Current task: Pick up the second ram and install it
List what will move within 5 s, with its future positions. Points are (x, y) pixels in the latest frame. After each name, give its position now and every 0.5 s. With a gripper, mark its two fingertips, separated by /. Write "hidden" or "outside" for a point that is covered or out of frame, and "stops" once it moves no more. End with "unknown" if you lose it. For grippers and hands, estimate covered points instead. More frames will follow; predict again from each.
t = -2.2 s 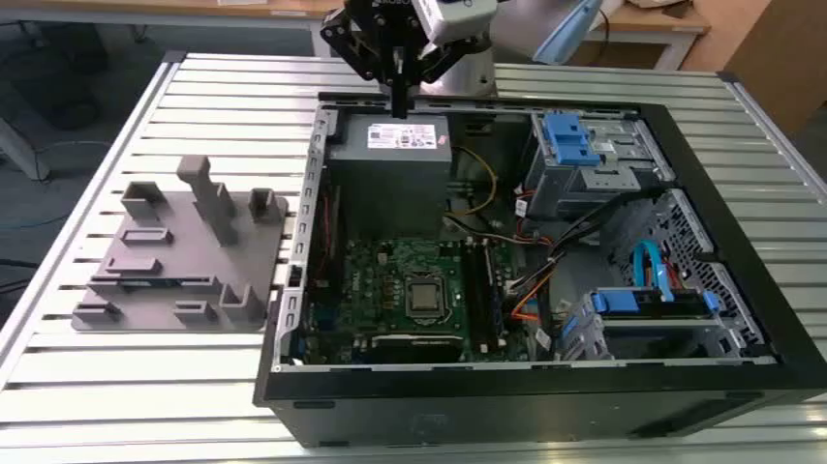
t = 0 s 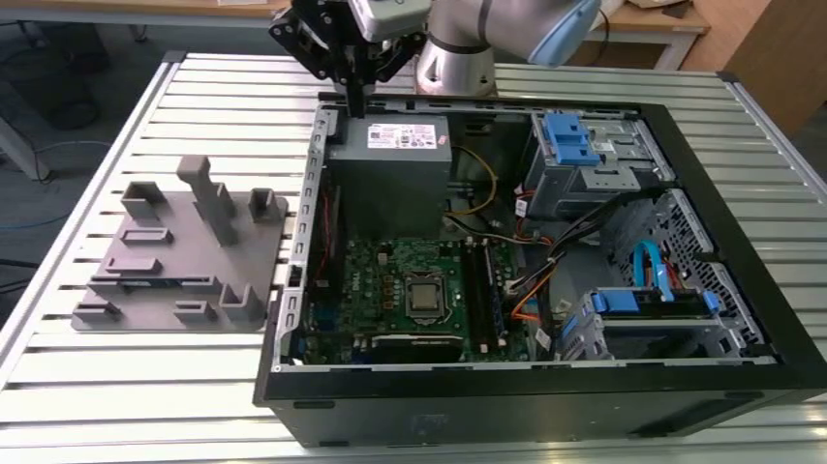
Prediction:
gripper: (360, 114)/(360, 114) (351, 113)/(351, 113) (340, 113)/(339, 113) (326, 113)/(326, 113) (314, 113)/(313, 112) (303, 112)/(303, 112) (288, 112)/(288, 112) (271, 112)/(270, 111) (259, 111)/(259, 111) (244, 111)/(243, 111) (226, 110)/(226, 110)

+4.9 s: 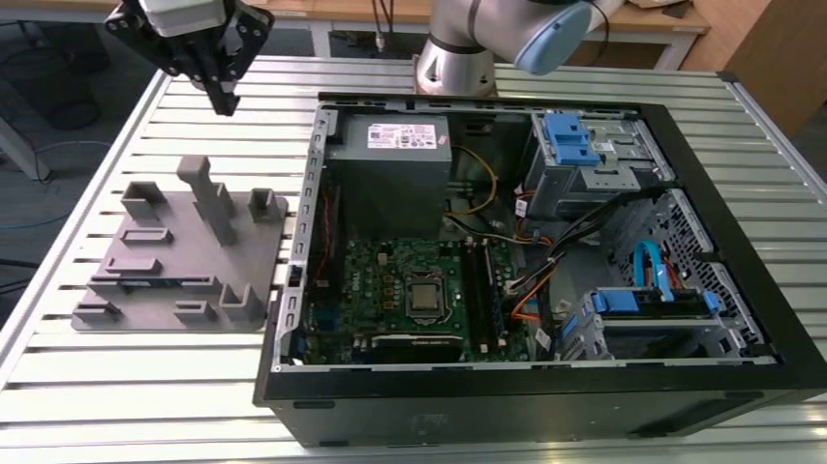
gripper: (230, 111)/(229, 111) (208, 110)/(208, 110) (191, 112)/(190, 112) (177, 119)/(176, 119) (167, 125)/(166, 125) (162, 131)/(161, 131) (158, 137)/(157, 137) (154, 143)/(153, 143) (151, 148)/(151, 148) (150, 154)/(149, 154) (147, 159)/(147, 159)

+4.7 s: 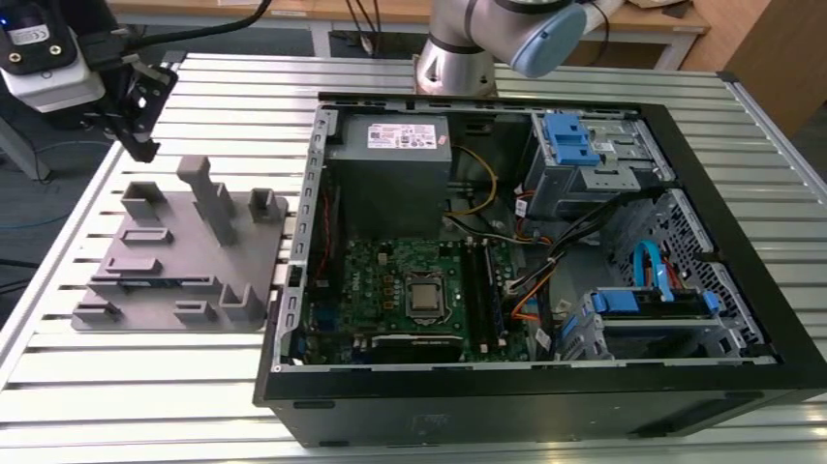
gripper: (149, 156)/(148, 156) (146, 161)/(146, 161) (145, 166)/(144, 166) (144, 171)/(143, 171) (144, 177)/(143, 177) (146, 184)/(146, 184) (150, 190)/(149, 190) (153, 196)/(152, 196) (157, 201)/(156, 201) (160, 205)/(159, 205) (163, 210)/(163, 210)

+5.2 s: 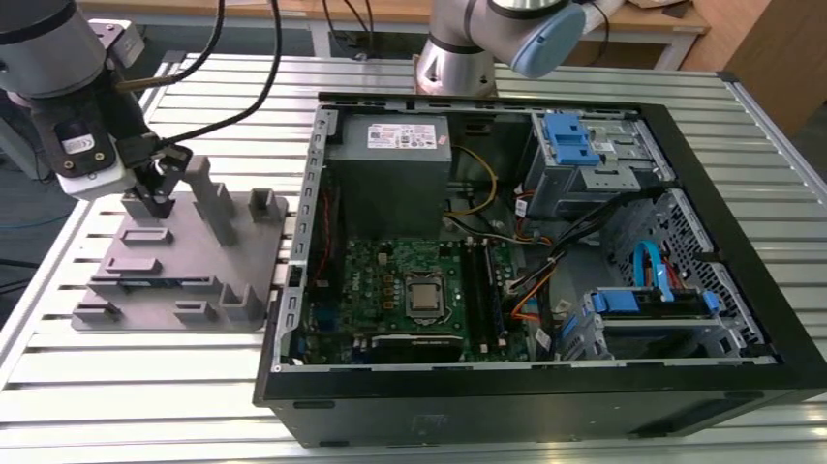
gripper: (165, 212)/(164, 212) (168, 217)/(167, 217) (171, 222)/(170, 222) (174, 226)/(173, 226) (177, 231)/(176, 231) (179, 235)/(179, 235) (181, 239)/(180, 239) (176, 247)/(176, 247) (172, 260)/(171, 260) (170, 269)/(170, 269) (170, 270)/(170, 270)

